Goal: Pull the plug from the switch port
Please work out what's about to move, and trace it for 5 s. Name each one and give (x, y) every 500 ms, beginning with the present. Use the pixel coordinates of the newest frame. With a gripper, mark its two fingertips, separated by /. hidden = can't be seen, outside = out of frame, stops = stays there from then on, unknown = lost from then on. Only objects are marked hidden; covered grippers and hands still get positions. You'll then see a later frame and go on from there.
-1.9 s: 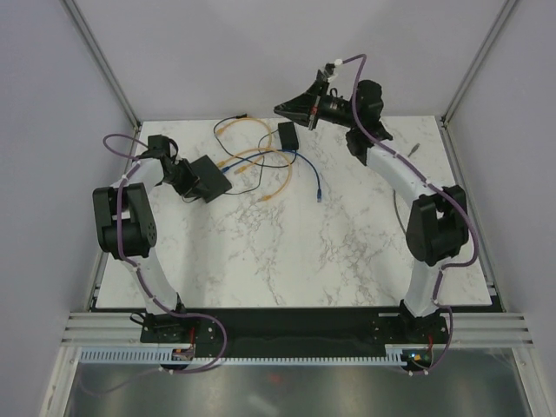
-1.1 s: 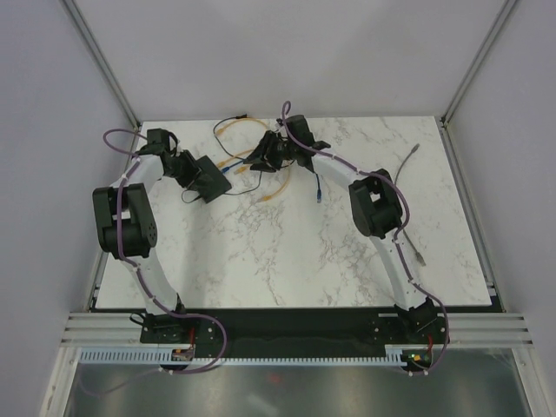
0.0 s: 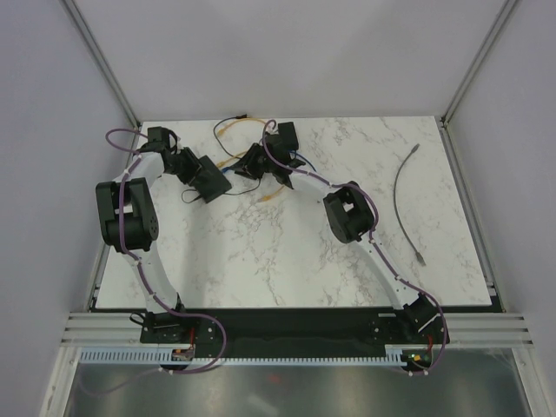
robot's right gripper: (232, 169)/(236, 172) (239, 163)/(245, 166) (222, 161)/(228, 166) (222, 167)/(228, 172) (223, 170)/(228, 175) (221, 169)/(225, 174) (223, 172)/(224, 173) (224, 170)/(224, 170) (225, 170)/(225, 170) (227, 171)/(227, 171) (235, 168)/(235, 168)

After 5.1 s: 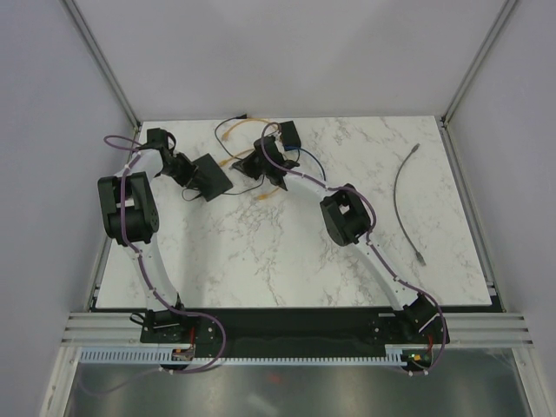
blue ethernet cable: (288, 162) (290, 161) (305, 131) (358, 107) (411, 154) (403, 171) (399, 177) stops
robot's left gripper: (205, 185)/(208, 181) (205, 185)/(208, 181) (204, 188)/(208, 185) (203, 188)/(207, 184) (203, 187)/(206, 183) (203, 187)/(207, 183) (203, 186)/(207, 183) (204, 174)/(207, 171) (207, 172)/(210, 168) (210, 179)/(213, 175) (210, 180)/(213, 176)
robot's right gripper: (237, 167)/(237, 167) (239, 173)/(239, 173) (240, 127)/(240, 127) (304, 98)/(304, 98) (362, 140)/(362, 140) (350, 154)/(352, 158) (318, 139)/(326, 147) (234, 140)/(241, 147) (225, 164)/(232, 170) (220, 163)/(226, 169) (219, 162)/(223, 167)

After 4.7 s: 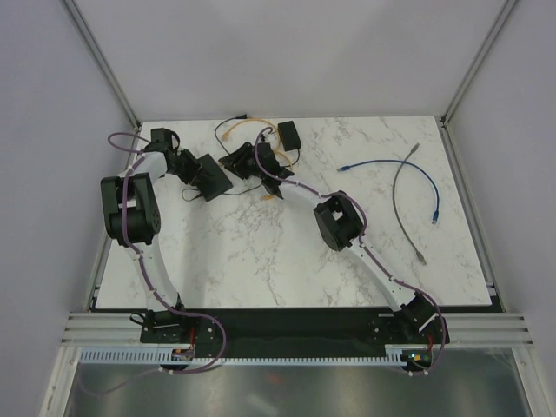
yellow ethernet cable: (265, 169) (265, 170) (264, 171) (260, 180) (259, 182) (259, 182) (258, 182) (258, 182) (257, 179) (258, 176) (261, 158)
robot's left gripper: (210, 180)/(213, 176) (210, 180)/(213, 176) (207, 172)/(211, 168) (205, 167)/(208, 164) (205, 181)/(208, 178) (206, 182)/(208, 179) (206, 183)/(209, 180) (207, 184)/(209, 181) (208, 185)/(210, 182) (208, 185)/(211, 181) (204, 196)/(208, 192)
robot's right gripper: (219, 161)/(225, 167) (220, 163)/(222, 166) (219, 171)/(220, 172) (219, 178)/(222, 182) (219, 174)/(222, 178) (219, 174)/(221, 178) (220, 174)/(221, 175) (221, 172)/(222, 174) (225, 169)/(226, 170) (227, 166)/(228, 167) (223, 150)/(223, 151)

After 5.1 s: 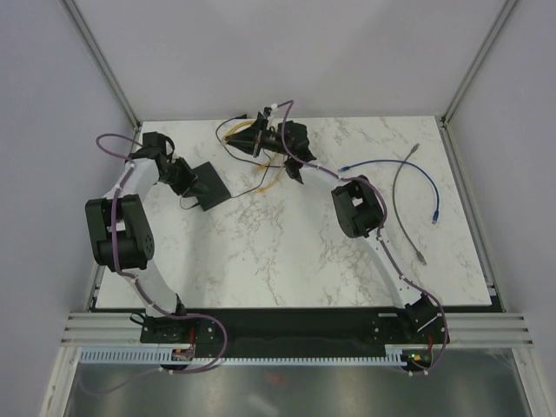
yellow ethernet cable: (262, 152) (316, 111) (397, 175) (397, 181) stops
yellow ethernet cable: (256, 141) (256, 141) (256, 141) (256, 141) (256, 141) (256, 141) (255, 141) (245, 142) (250, 132) (326, 143) (350, 168)
robot's left gripper: (203, 193)/(207, 189) (202, 192)/(206, 188) (202, 193)/(206, 189) (202, 193)/(206, 189) (203, 201)/(207, 197) (206, 210)/(209, 207) (206, 216)/(210, 212) (206, 220)/(210, 217) (206, 217)/(210, 213) stops
robot's right gripper: (225, 142)/(225, 143) (275, 101)/(275, 102) (353, 155)/(354, 156) (347, 163)/(357, 173) (269, 152)/(276, 155) (271, 156)/(280, 161) (267, 158)/(275, 161) (267, 159)/(267, 159) (277, 137)/(277, 137) (355, 138)/(355, 138) (381, 184)/(381, 184)

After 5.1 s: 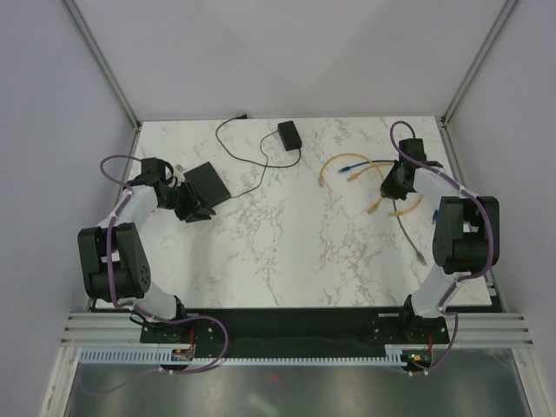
black network switch: (207, 186) (207, 186) (207, 186) (207, 186) (207, 186) (207, 186) (207, 186) (212, 189) (217, 191) (224, 198) (232, 205)
robot's left gripper: (210, 216)/(214, 213) (204, 213)/(209, 209) (183, 220)/(186, 215) (184, 215)/(185, 209) (193, 210)/(193, 202) (192, 208)/(192, 201) (194, 208)/(194, 202) (195, 206)/(194, 202) (198, 205)/(198, 205) (206, 210)/(206, 210) (213, 215)/(213, 215)
robot's right gripper: (383, 194)/(384, 195) (340, 155)/(354, 161) (256, 174)/(263, 176) (226, 170)/(231, 174) (209, 184)/(213, 189) (212, 191)/(214, 194) (210, 199)/(210, 200) (206, 196)/(206, 197) (204, 205)/(205, 206) (209, 208)/(209, 208) (213, 203)/(213, 203)

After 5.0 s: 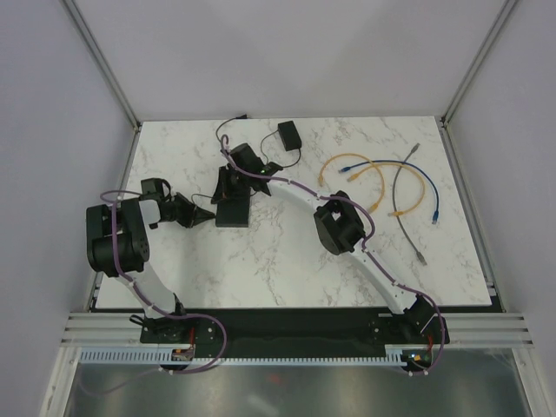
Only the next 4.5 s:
black network switch: (233, 206) (235, 205) (246, 202) (257, 199) (258, 198) (252, 206) (241, 223) (235, 230) stops
thin black power cord: (241, 178) (240, 178) (238, 177) (238, 174) (241, 169) (242, 163) (242, 160) (247, 160) (251, 161) (253, 161)
robot's left gripper: (213, 215)/(213, 215) (211, 214)/(211, 214) (200, 210)/(200, 210) (202, 191)/(202, 191) (199, 169)/(199, 169) (200, 137)/(200, 137) (202, 131)/(202, 131) (227, 156)/(227, 156) (231, 155)/(231, 155) (232, 155)/(232, 155)
robot's right gripper: (213, 203)/(213, 203) (213, 210)/(213, 210) (224, 211)/(224, 211) (233, 190)/(241, 191) (261, 160)/(272, 165) (256, 181)/(265, 186) (238, 208)/(247, 211) (246, 161)/(257, 179) (233, 145)/(236, 169) (229, 142)/(239, 159)

